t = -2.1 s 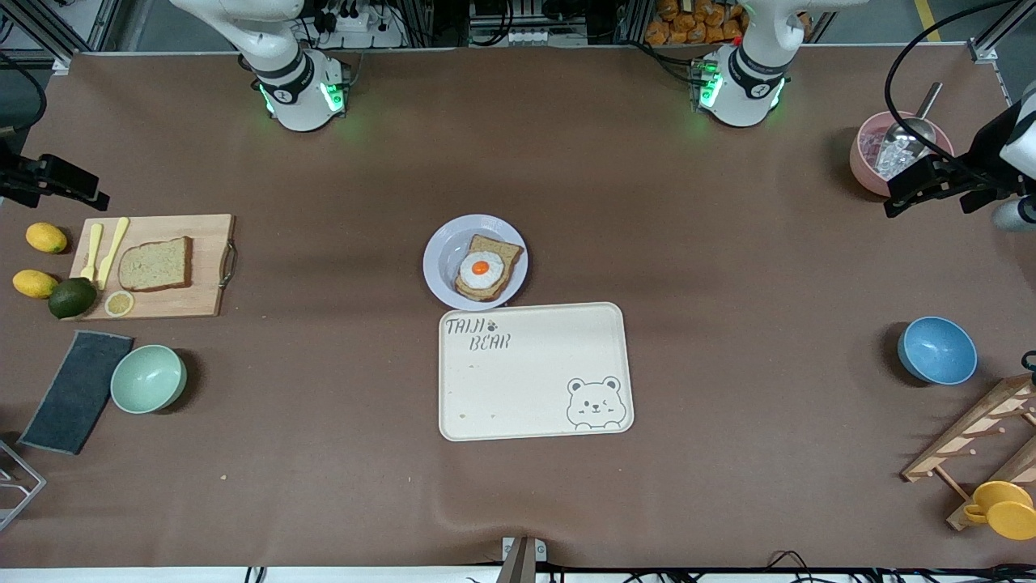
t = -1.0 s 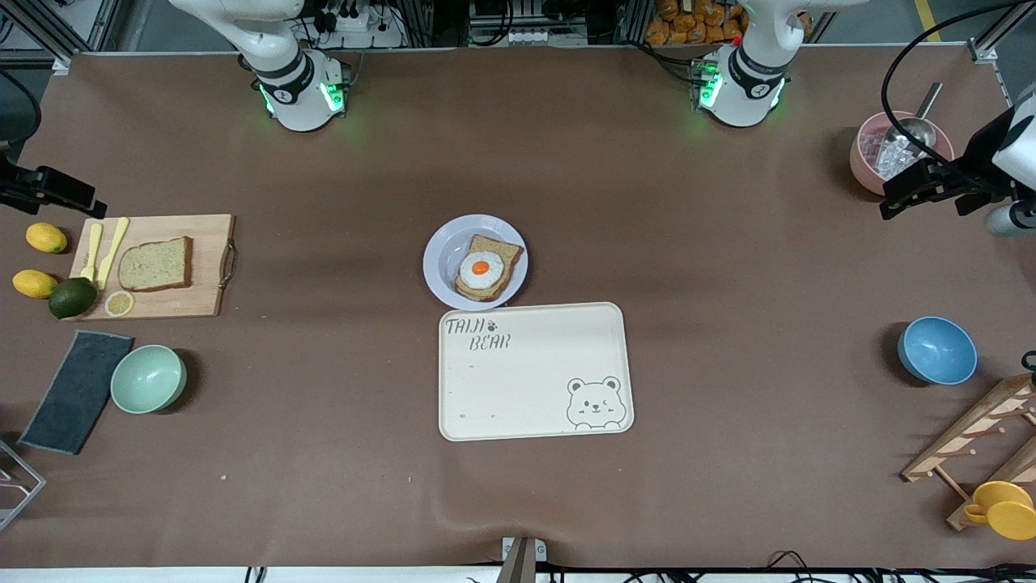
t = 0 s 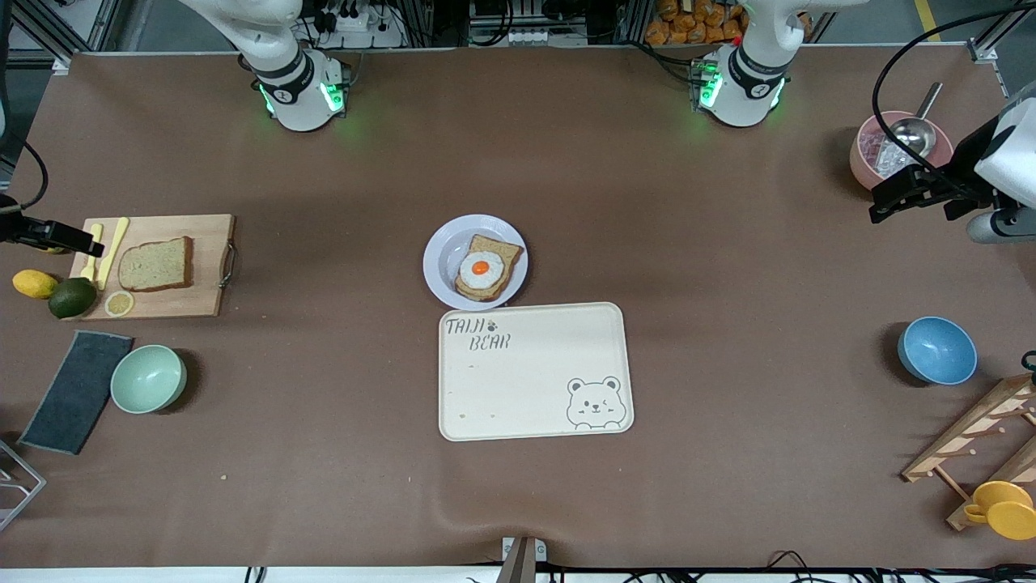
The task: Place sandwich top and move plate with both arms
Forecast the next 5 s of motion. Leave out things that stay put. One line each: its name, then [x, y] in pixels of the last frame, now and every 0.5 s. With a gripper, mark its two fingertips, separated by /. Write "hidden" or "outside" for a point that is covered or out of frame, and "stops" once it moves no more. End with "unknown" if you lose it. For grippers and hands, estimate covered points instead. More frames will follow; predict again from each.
robot's left gripper: [874, 218]/[942, 214] [872, 217]/[941, 214] [870, 217]/[939, 214] [869, 217]/[938, 214] [869, 217]/[937, 215] [868, 217]/[937, 215] [828, 230]/[888, 232] [783, 255]/[838, 261] [719, 280]/[765, 284] [636, 278]/[673, 279] [612, 273]/[643, 272]
robot's right gripper: [49, 244]/[99, 251] [52, 260]/[97, 265] [68, 268]/[110, 271] [85, 265]/[123, 271] [96, 262]/[132, 268] [105, 260]/[140, 266] [121, 261]/[136, 263] [124, 261]/[128, 262] [124, 261]/[125, 261] [111, 260]/[112, 260] [87, 249]/[88, 249]

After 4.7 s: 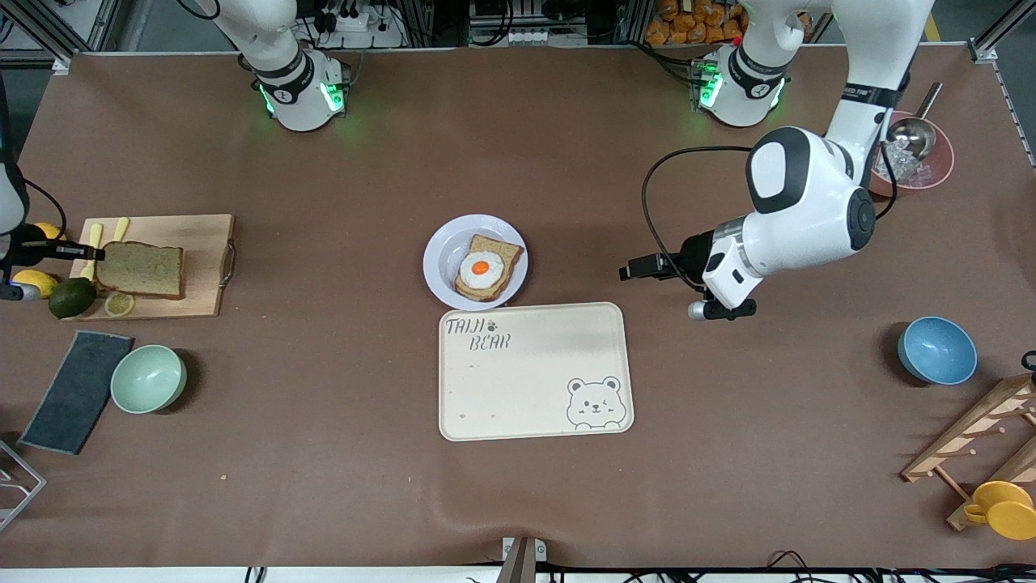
plain bread slice: [139, 269] [170, 279] [200, 289] [261, 288] [348, 278] [415, 265] [450, 253] [486, 240] [493, 245] [494, 253] [492, 255]
robot's left gripper: [621, 276]/[655, 274] [612, 274]/[642, 272] [643, 260]/[671, 262] [639, 261]/[668, 264] [635, 275]/[663, 276] [623, 273]/[650, 274] [619, 283]/[643, 280] stops
robot's right gripper: [99, 254]/[100, 254] [77, 247]/[79, 247] [125, 271]/[127, 271] [225, 279]/[227, 278] [302, 266]/[303, 265] [407, 263]/[408, 261] [456, 249]/[456, 247] [458, 244]/[458, 242] [465, 251]/[465, 250] [458, 267]/[459, 245] [433, 304]/[437, 259]

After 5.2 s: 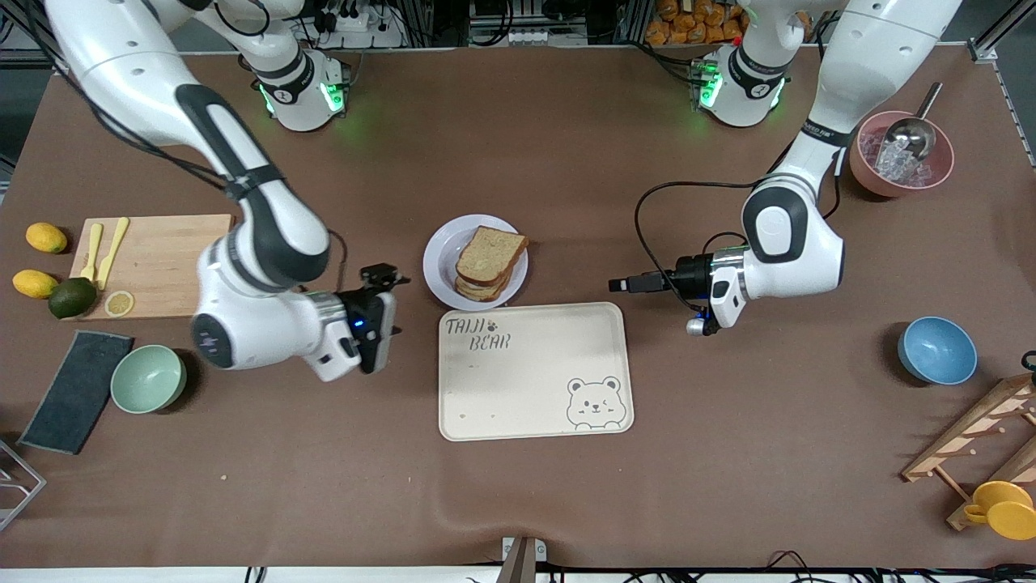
robot's left gripper: [610, 287]/[629, 283] [589, 285]/[605, 281] [568, 276]/[579, 278] [554, 270]/[561, 275] [540, 266]/[546, 272] [536, 265]/[540, 269] [528, 265]/[531, 269] [521, 267]/[524, 271] stops
robot's right gripper: [396, 327]/[405, 281] [295, 364]/[312, 319] [229, 372]/[253, 332] [198, 335]/[240, 302] [100, 286]/[158, 273] [39, 243]/[100, 244] [20, 202]/[83, 206] stops

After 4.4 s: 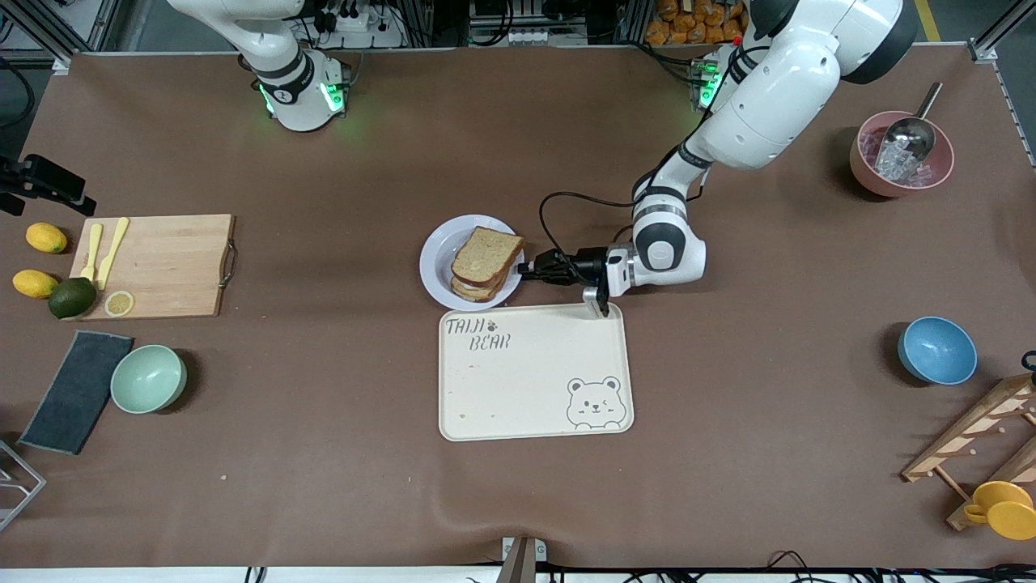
plain bread slice: [487, 256] [487, 256] [486, 256] [482, 259] [481, 265] [486, 279] [491, 293] [517, 325] [546, 355] [558, 363] [572, 361]
round white plate: [471, 262] [470, 262] [470, 262] [467, 266] [466, 274] [470, 289] [475, 304] [501, 337] [530, 369] [543, 373] [557, 373]
bread slice with fried egg: [484, 267] [483, 267] [482, 267] [480, 271] [479, 279] [484, 294] [489, 309] [516, 341] [546, 370] [558, 375] [572, 374]
robot's left gripper: [517, 269]/[520, 272] [519, 271]/[519, 272] [519, 271]/[519, 271] [517, 271]/[517, 272] [512, 272]/[512, 273] [513, 277]/[513, 277] [525, 294]/[525, 295] [558, 327]/[558, 328] [587, 355]/[587, 356] [597, 358]/[597, 359] [622, 352]/[623, 360]

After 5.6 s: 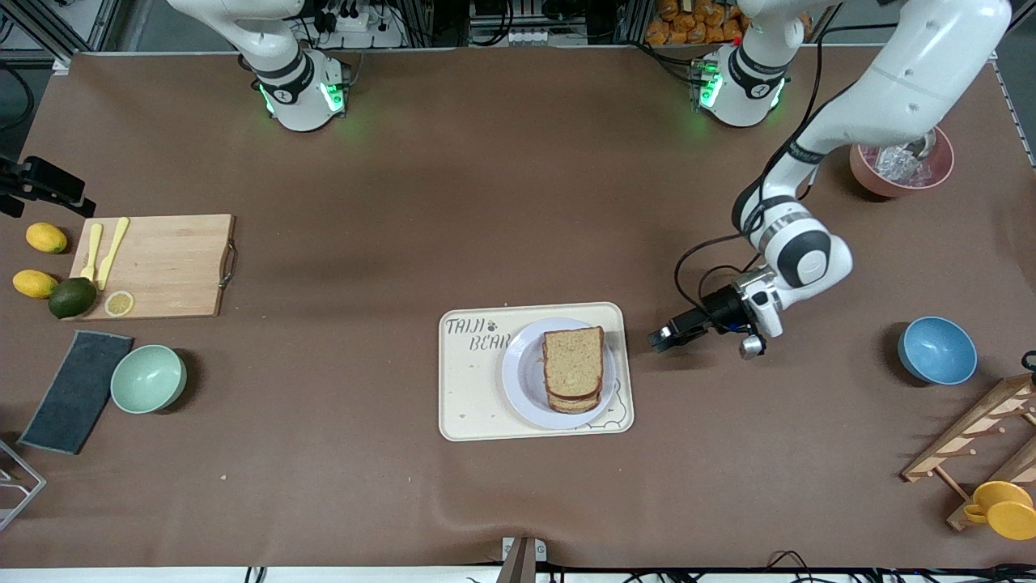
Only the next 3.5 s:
robot's left gripper: [650, 344]/[655, 350] [679, 317]/[697, 323] [751, 287]/[791, 294] [842, 256]/[900, 257] [903, 238]/[969, 235] [907, 227]/[976, 224] [904, 224]/[974, 221] [894, 219]/[963, 217]

